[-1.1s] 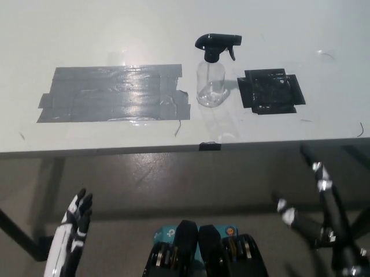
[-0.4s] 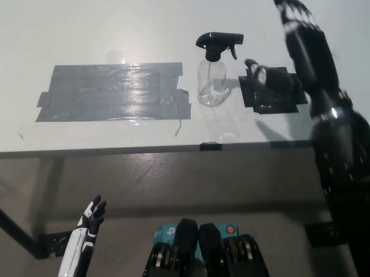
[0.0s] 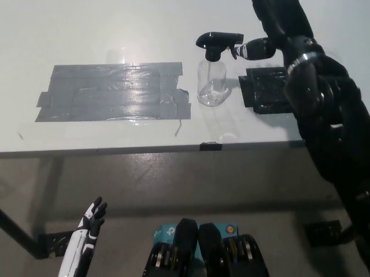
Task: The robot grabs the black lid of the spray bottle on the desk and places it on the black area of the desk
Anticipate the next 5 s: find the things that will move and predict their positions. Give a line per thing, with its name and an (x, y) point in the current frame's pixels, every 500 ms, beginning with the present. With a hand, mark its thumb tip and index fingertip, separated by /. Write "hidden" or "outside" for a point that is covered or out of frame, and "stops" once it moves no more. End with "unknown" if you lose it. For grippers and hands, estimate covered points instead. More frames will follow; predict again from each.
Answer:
black spray lid with tube: (216, 47) (216, 47) (216, 47) (216, 47) (216, 47) (216, 47) (216, 46) (215, 36) (209, 12) (197, 0) hidden
left robot hand: (102, 220)/(101, 197) (103, 218)/(101, 196) (103, 215)/(102, 193) (106, 212)/(105, 190) (113, 214)/(108, 187) (119, 211)/(110, 183) (122, 207)/(112, 179) (121, 205)/(112, 177) (122, 200)/(113, 171) stops
right robot hand: (232, 51)/(247, 0) (232, 64)/(237, 0) (224, 66)/(226, 0) (225, 64)/(227, 0) (230, 63)/(232, 0) (228, 62)/(230, 0) (226, 58)/(227, 2) (226, 39)/(223, 17) (221, 14)/(220, 0) (227, 0)/(228, 0) outside

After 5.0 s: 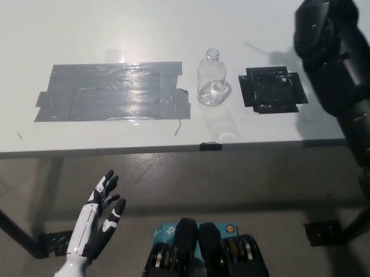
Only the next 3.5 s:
black spray lid with tube: hidden (308, 1) (305, 60) (298, 82) (297, 87) stops
left robot hand: (124, 200)/(112, 170) (121, 203)/(110, 174) (123, 203)/(110, 175) (126, 203)/(110, 173) (129, 195)/(112, 165) (129, 181)/(115, 151) (122, 173)/(118, 145) (115, 186)/(115, 160)
right robot hand: outside (319, 5)/(325, 0) (305, 72)/(319, 50) (291, 97)/(306, 72) (281, 75)/(297, 44) (269, 45)/(293, 0) (258, 105)/(288, 48) (266, 195)/(292, 144)

